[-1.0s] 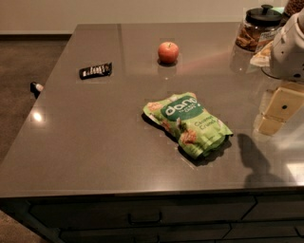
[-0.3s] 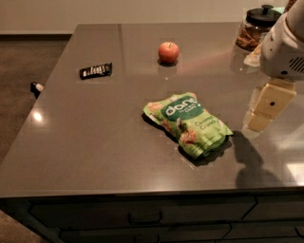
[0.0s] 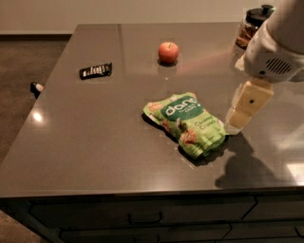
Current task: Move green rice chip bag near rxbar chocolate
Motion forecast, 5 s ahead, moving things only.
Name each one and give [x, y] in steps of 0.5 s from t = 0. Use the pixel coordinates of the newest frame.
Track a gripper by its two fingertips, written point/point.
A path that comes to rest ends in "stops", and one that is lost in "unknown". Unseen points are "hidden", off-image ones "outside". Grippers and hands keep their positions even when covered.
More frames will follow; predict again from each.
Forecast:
green rice chip bag: [188, 124] [188, 124] [187, 124] [185, 123] [184, 123] [161, 113] [138, 98] [128, 82] [122, 70] [122, 72] [121, 86]
robot gripper with tan fingers: [231, 131]/[237, 66] [216, 135]/[227, 79] [202, 138]/[215, 90] [188, 139]/[202, 99] [175, 140]/[190, 107] [156, 122]/[164, 108] [134, 105]/[140, 94] [125, 89]/[130, 78] [119, 77]/[125, 68] [119, 76]/[126, 64] [117, 77]/[128, 58]

